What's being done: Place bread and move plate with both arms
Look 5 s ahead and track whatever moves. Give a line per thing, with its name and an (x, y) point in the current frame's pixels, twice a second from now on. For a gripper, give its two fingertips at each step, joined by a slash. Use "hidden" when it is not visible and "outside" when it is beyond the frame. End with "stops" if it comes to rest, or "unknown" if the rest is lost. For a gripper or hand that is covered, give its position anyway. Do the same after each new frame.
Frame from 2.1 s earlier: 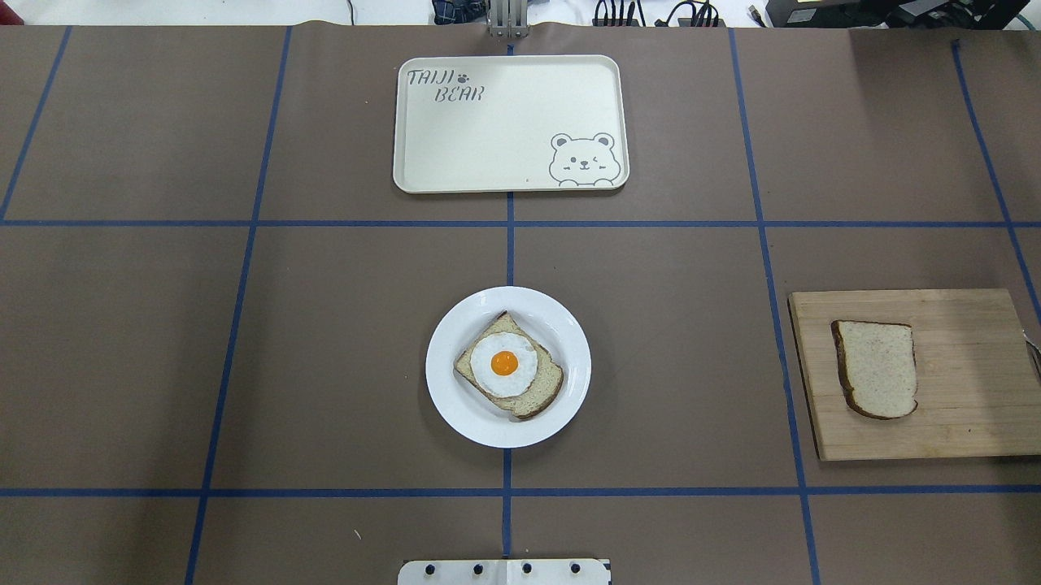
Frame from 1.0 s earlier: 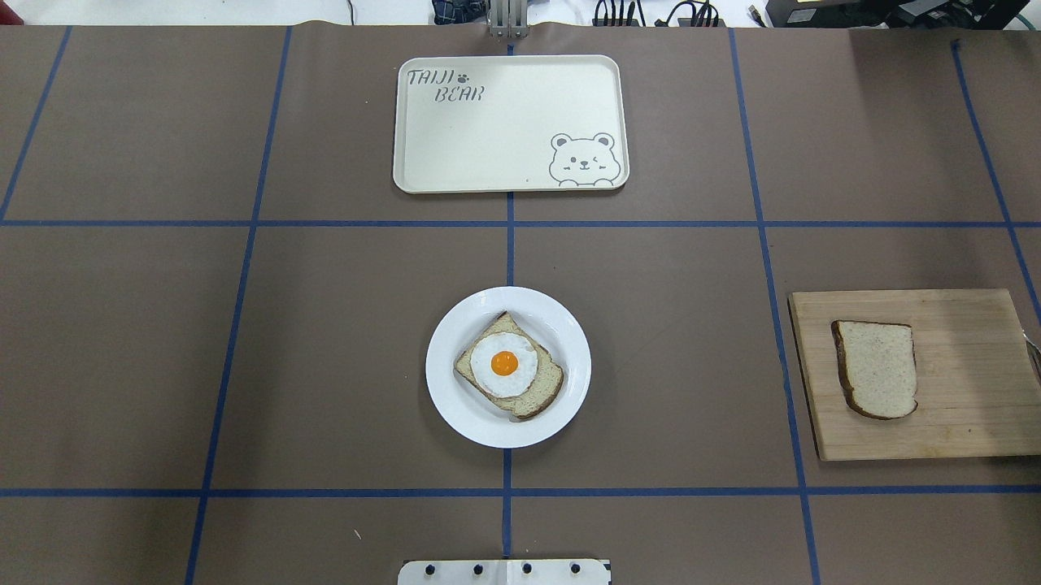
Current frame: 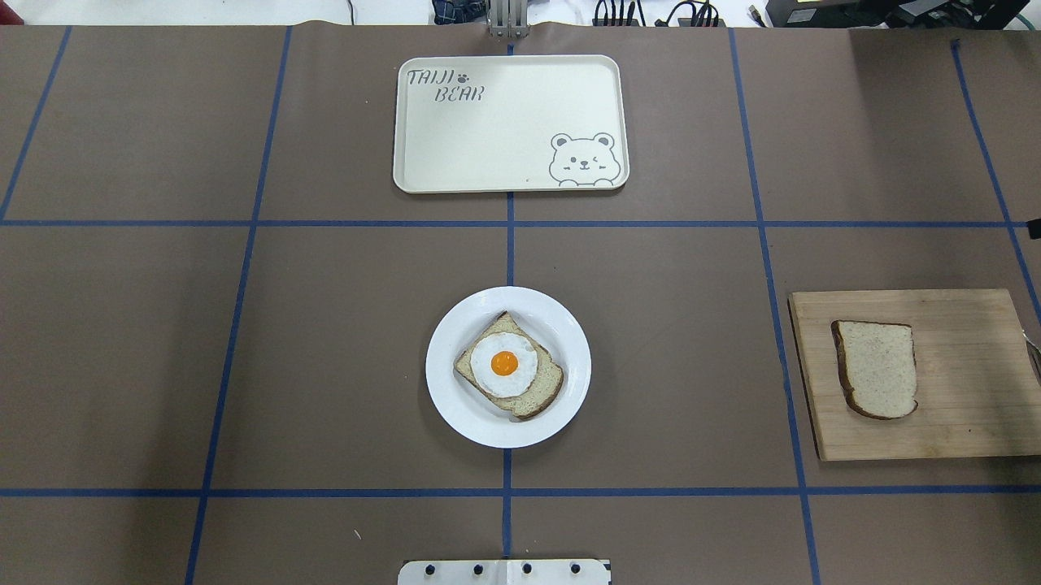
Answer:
plain bread slice: (875, 369) (875, 369) (875, 369) (875, 369) (875, 369) (873, 369) (867, 370) (861, 372) (848, 353) (828, 318) (800, 285)
robot's right gripper: (1029, 232)/outside (911, 287)/(965, 289) (917, 343)/(957, 343) (884, 350)/(923, 349) (880, 349)/(918, 348) (880, 349)/(909, 348) (876, 349)/(898, 348) (884, 347)/(886, 347) (895, 337)/(897, 337) (914, 320)/(915, 320) (837, 251)/(838, 251)

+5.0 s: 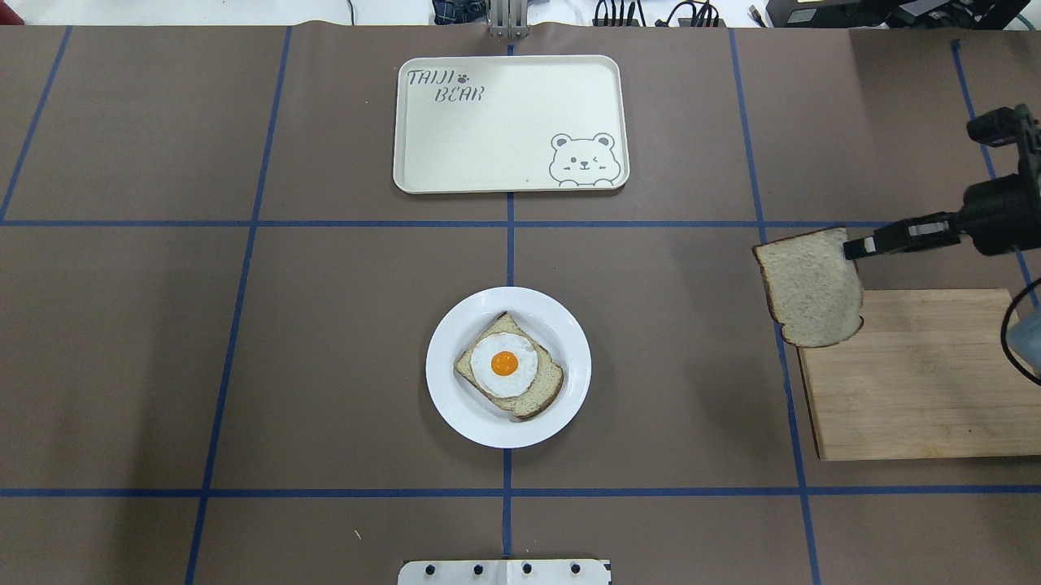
plain bread slice: (810, 286) (666, 270) (552, 324) (517, 358) (515, 363) (509, 361) (496, 355) stops
robot's left gripper: outside outside outside outside outside outside outside outside outside outside (34, 186)/(73, 187)
robot's right gripper: (846, 256)/(847, 256) (696, 227)/(697, 227) (576, 289)/(577, 289) (538, 325)/(540, 324) (536, 331)/(538, 330) (528, 327)/(529, 327) (513, 319)/(514, 318) (505, 317)/(517, 309) (537, 249)/(586, 234) (696, 180)/(754, 179) (888, 189)/(948, 174)

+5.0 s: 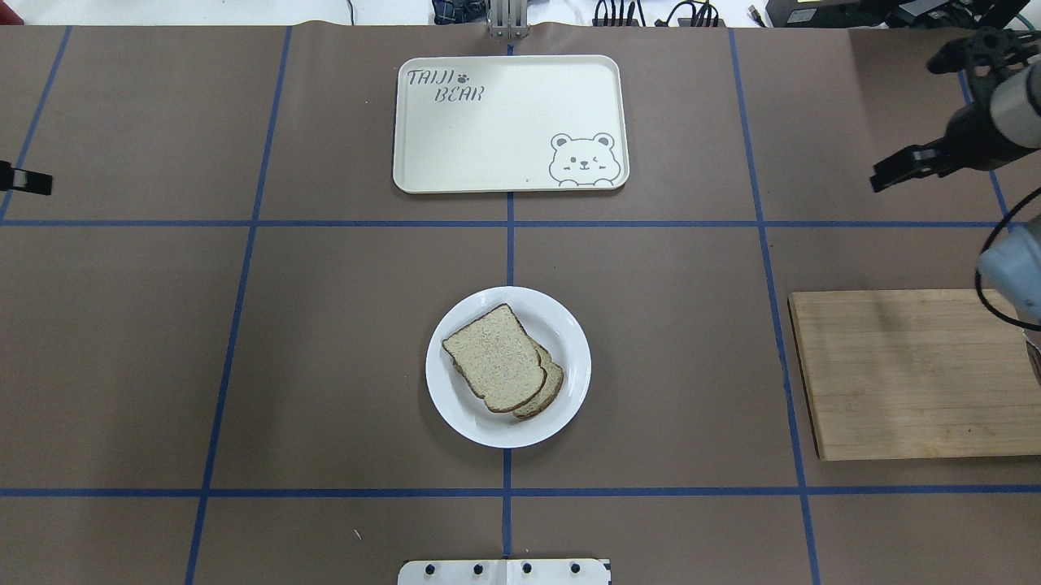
robot's left gripper: (22, 185)/(60, 188) (207, 211)/(248, 205) (368, 291)/(410, 280) (419, 354)/(456, 342) (444, 375)/(465, 367) (436, 379)/(454, 372) (441, 378)/(456, 365) (411, 383)/(427, 370) (424, 381)/(441, 367) (432, 383)/(449, 369) (444, 397)/(460, 384)
robot's right gripper: (875, 187)/(935, 173) (1038, 235)/outside outside outside outside outside stops

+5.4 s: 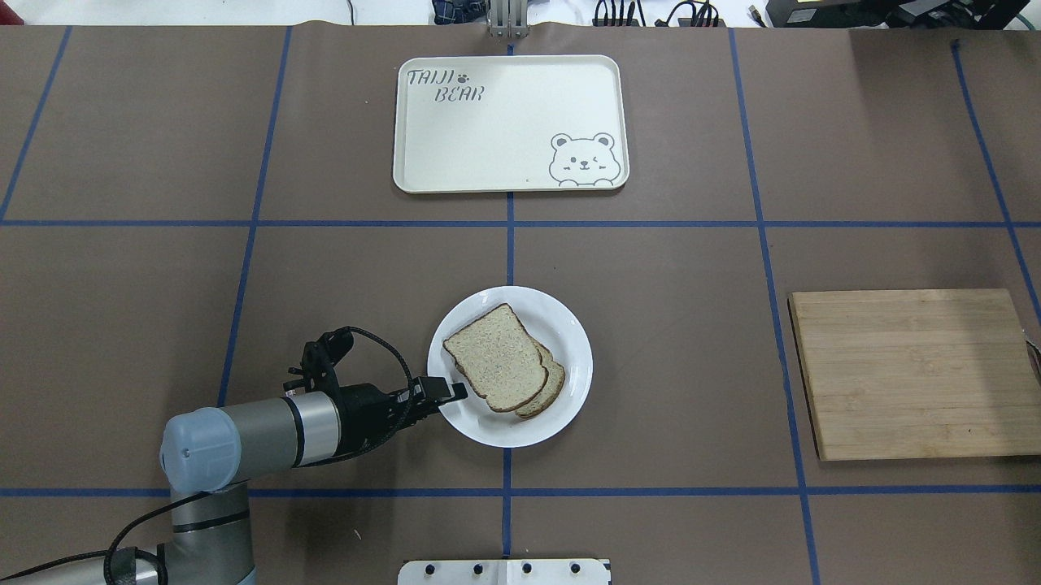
plain bread slice: (496, 357) (502, 354) (510, 353) (517, 321) (515, 223) (504, 138) (491, 111) (482, 98) stops
white round plate: (509, 367) (516, 364) (521, 363) (528, 332) (528, 235) (516, 151) (501, 123) (491, 108) stops
bread slice with fried egg: (511, 366) (516, 364) (521, 364) (528, 335) (529, 240) (518, 156) (503, 129) (494, 114) stops
robot's left gripper: (453, 401)/(468, 390) (463, 397)/(465, 395) (466, 396)/(468, 394) (474, 371)/(476, 369) (482, 285)/(484, 282) (490, 182)/(491, 179) (488, 149)/(488, 146) (487, 153)/(487, 149) (482, 186)/(498, 146) (455, 226)/(488, 180) (361, 260)/(420, 240)

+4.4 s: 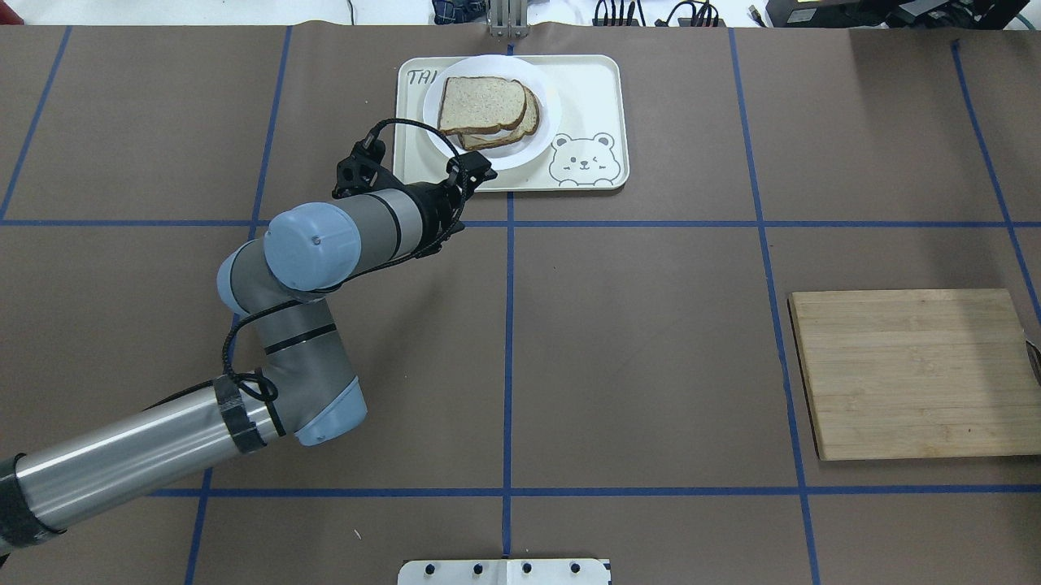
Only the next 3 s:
robot's left gripper: (463, 221)/(492, 173) (378, 257)/(434, 231) (256, 242)/(324, 246) (56, 204)/(125, 228) outside outside outside

